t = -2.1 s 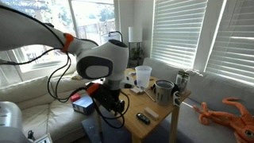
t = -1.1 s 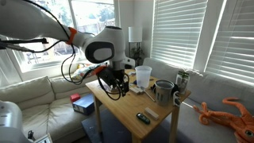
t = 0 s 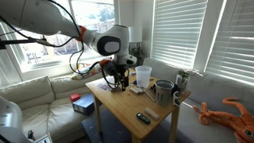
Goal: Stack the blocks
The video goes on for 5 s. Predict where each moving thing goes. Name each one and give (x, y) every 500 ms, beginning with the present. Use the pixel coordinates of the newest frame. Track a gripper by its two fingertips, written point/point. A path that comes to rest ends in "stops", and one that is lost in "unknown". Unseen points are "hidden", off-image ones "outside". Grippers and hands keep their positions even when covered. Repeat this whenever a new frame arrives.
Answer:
gripper: (124, 91)/(117, 84) (118, 89)/(112, 83) (114, 88)/(108, 81) (115, 88)/(110, 82) (115, 88)/(110, 82) (115, 88)/(110, 82) (115, 89)/(110, 83) (115, 90)/(110, 83) (115, 89)/(111, 84) (115, 89)/(111, 83) (116, 85)/(112, 80)

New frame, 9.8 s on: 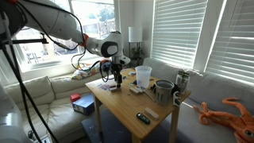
gripper: (119, 87)/(116, 82) (119, 87)/(117, 82) (119, 87)/(117, 82) (119, 87)/(116, 81) (119, 88)/(116, 82) (119, 88)/(116, 82) (119, 88)/(116, 83) (119, 88)/(117, 83) (120, 87)/(117, 83) (122, 84)/(115, 82) (122, 82)/(113, 81)

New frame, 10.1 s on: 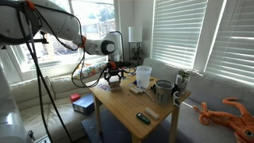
wooden block: (116, 90) (116, 90) (116, 90) (116, 90) (116, 90) (116, 90) (116, 90) (116, 89) (115, 85) (113, 79) (112, 77)
gripper: (119, 83)/(110, 85) (120, 83)/(109, 85) (120, 82)/(109, 83) (120, 82)/(109, 84) (120, 85)/(109, 86) (121, 86)/(110, 89) (121, 87)/(110, 89) (121, 89)/(111, 91) (121, 85)/(110, 87) (118, 79)/(107, 82) (117, 77)/(106, 79)

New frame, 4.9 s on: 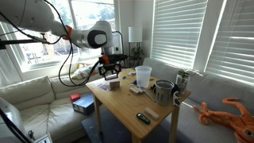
gripper: (117, 78)/(106, 80) (117, 77)/(107, 78) (119, 78)/(109, 79) (119, 78)/(109, 80) (119, 79)/(109, 80) (119, 79)/(109, 80) (119, 80)/(110, 81) (119, 80)/(110, 81) (120, 80)/(109, 81) (120, 79)/(109, 81) (117, 74)/(105, 73)

